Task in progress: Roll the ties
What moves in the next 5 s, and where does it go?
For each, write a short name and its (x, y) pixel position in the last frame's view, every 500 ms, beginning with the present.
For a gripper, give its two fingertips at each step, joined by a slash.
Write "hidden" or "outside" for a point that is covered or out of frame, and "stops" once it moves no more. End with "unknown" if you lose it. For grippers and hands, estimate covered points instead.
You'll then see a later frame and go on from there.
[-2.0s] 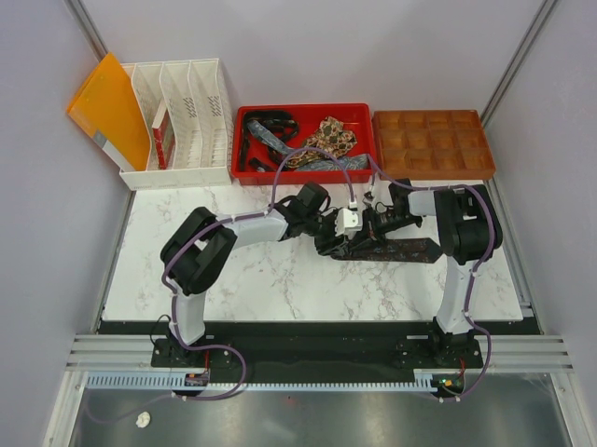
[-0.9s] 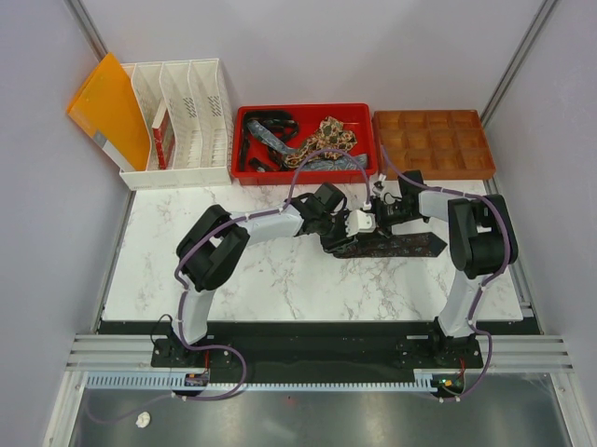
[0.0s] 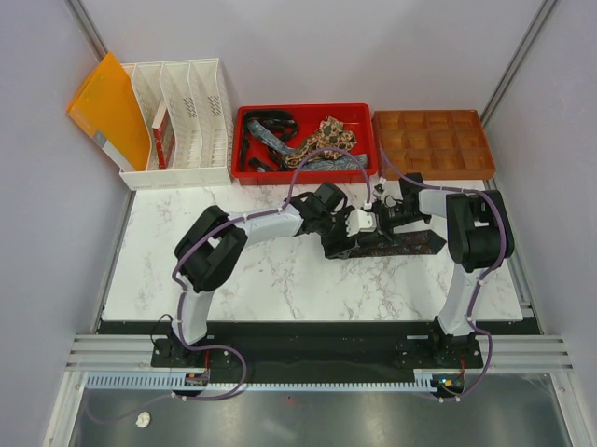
dark patterned tie: (389, 244) (391, 244) (386, 246) (380, 248) (378, 247) (377, 246) stops
robot's left gripper: (344, 236)/(346, 257) (340, 232)/(345, 258) (337, 236)/(343, 261) (328, 238)/(335, 264) (334, 242)/(339, 263) (337, 242)/(340, 254) stops
robot's right gripper: (356, 241)/(356, 241) (361, 242)/(361, 242) (357, 245)/(357, 245) (347, 248)/(347, 248) (346, 247)/(346, 247) (343, 246)/(343, 246) (342, 238)/(350, 241) (343, 237)/(350, 243) (341, 238)/(348, 244) stops

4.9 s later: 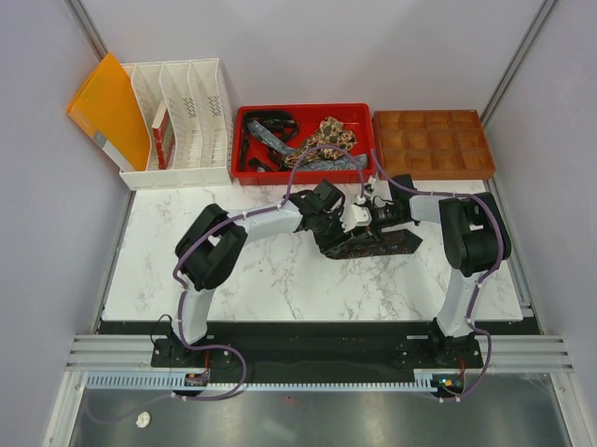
robot's left gripper: (334, 240)/(338, 254) (329, 239)/(335, 262) (334, 240)/(339, 265) (344, 232)/(348, 261) (341, 243)/(343, 265) (341, 246)/(342, 257) (340, 246)/(341, 257) (339, 245)/(342, 259) (333, 239)/(339, 266) (337, 240)/(342, 267) (344, 240)/(346, 261)
robot's right gripper: (344, 241)/(344, 241) (352, 247)/(352, 247) (353, 248)/(353, 248) (350, 251)/(350, 251) (348, 253)/(348, 253) (347, 249)/(350, 251) (350, 237)/(356, 242) (348, 245)/(348, 245) (357, 250)/(357, 250) (354, 251)/(354, 251) (347, 250)/(347, 250)

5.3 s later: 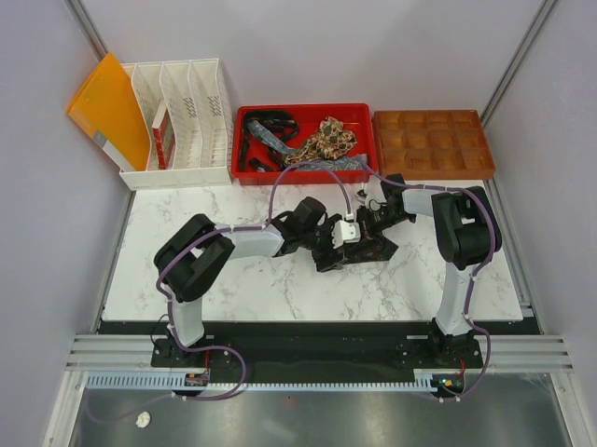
robot's left gripper: (339, 242)/(342, 267) (340, 244)/(342, 255) (340, 244)/(342, 255) (340, 242)/(343, 259) (339, 239)/(345, 264) (345, 237)/(350, 263) (345, 243)/(348, 257) (343, 243)/(346, 256) (343, 243)/(346, 256) (343, 240)/(348, 261) (343, 236)/(349, 262)
robot's right gripper: (347, 250)/(347, 250) (348, 241)/(354, 245) (346, 236)/(353, 240) (349, 242)/(349, 242) (359, 247)/(359, 247) (358, 249)/(358, 249) (351, 247)/(352, 247) (354, 231)/(361, 235) (350, 241)/(354, 242) (356, 244)/(356, 244) (364, 246)/(364, 246)

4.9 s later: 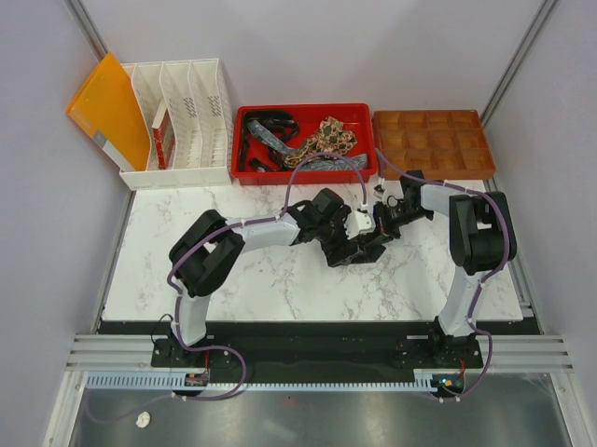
robot's left gripper: (343, 236)/(349, 262) (351, 232)/(357, 259) (358, 234)/(361, 259) (354, 243)/(355, 252) (355, 244)/(357, 253) (355, 244)/(356, 253) (355, 244)/(356, 253) (355, 244)/(356, 253) (355, 244)/(356, 253) (354, 244)/(356, 253) (335, 241)/(343, 267)
robot's right gripper: (363, 246)/(363, 246) (369, 248)/(369, 248) (366, 249)/(366, 249) (362, 244)/(370, 246) (366, 244)/(382, 255) (362, 240)/(376, 257) (363, 238)/(377, 255) (360, 236)/(371, 253) (354, 240)/(365, 253) (360, 246)/(360, 246) (362, 240)/(363, 240)

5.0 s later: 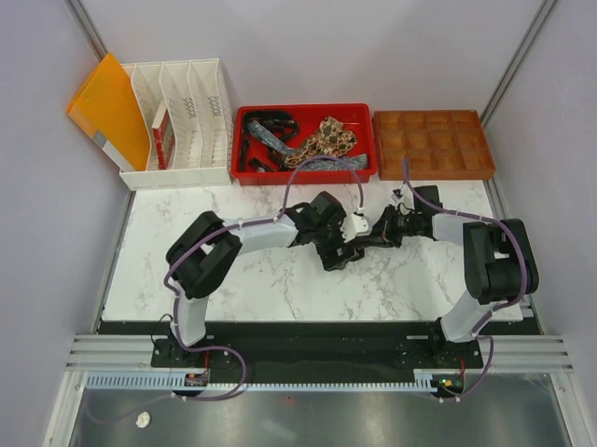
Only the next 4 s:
dark patterned tie: (353, 250) (375, 183) (408, 171) (441, 160) (474, 149) (474, 156) stops
robot's left gripper: (337, 241)/(344, 267) (325, 218)/(336, 245) (317, 215)/(329, 239) (314, 214)/(328, 237) (315, 218)/(329, 239) (316, 218)/(330, 240) (315, 219)/(329, 241) (299, 202)/(316, 220) (252, 172)/(276, 183)
robot's right gripper: (362, 241)/(362, 242) (383, 181)/(383, 181) (464, 109)/(465, 109) (474, 120)/(474, 120) (480, 147)/(481, 147) (477, 158)/(478, 158) (468, 160)/(485, 160) (472, 130)/(502, 134) (445, 126)/(473, 131)

